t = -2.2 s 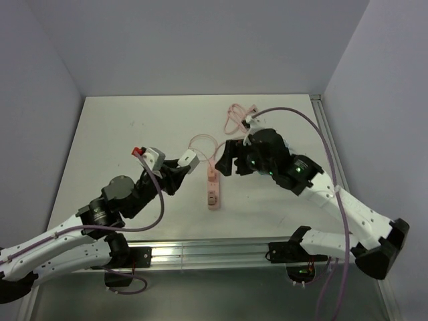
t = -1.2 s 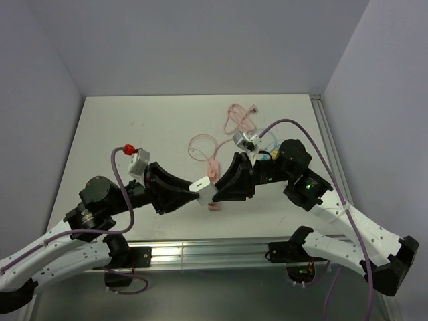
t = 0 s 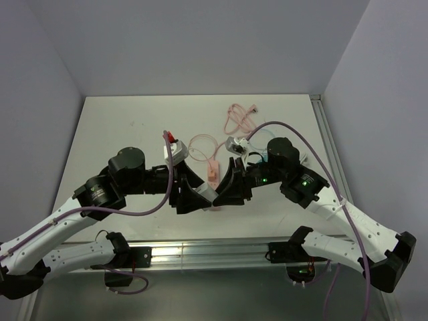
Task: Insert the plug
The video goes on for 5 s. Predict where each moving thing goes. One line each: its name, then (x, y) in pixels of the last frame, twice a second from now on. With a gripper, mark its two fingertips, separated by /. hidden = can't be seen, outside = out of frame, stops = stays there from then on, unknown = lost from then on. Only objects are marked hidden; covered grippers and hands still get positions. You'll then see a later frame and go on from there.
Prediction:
white charger plug: (207, 195) (208, 195) (203, 182) hidden hidden (215, 176) hidden hidden (211, 181) hidden hidden
robot's left gripper: (207, 185)/(211, 202) (208, 190)/(210, 197) (202, 177)/(206, 184) (201, 168)/(203, 175) (209, 177)/(211, 184) (212, 173)/(214, 180) (210, 163)/(216, 167) (218, 175)/(224, 177) (205, 174)/(213, 174) (207, 176)/(215, 175) (207, 177)/(214, 177)
robot's right gripper: (213, 202)/(212, 195) (214, 202)/(213, 195) (217, 174)/(234, 165) (224, 185)/(242, 179) (227, 181)/(244, 175) stops

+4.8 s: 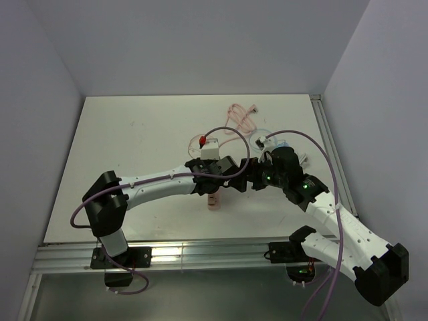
robot's left gripper: (206, 177)/(214, 177) (208, 179)/(215, 178) (209, 180)/(216, 179) (209, 179)/(216, 179) (208, 179)/(216, 179) (208, 180)/(215, 180) (207, 181)/(215, 180) (208, 182)/(215, 181) (210, 183)/(217, 182) (206, 185)/(220, 184) (194, 190)/(217, 191)

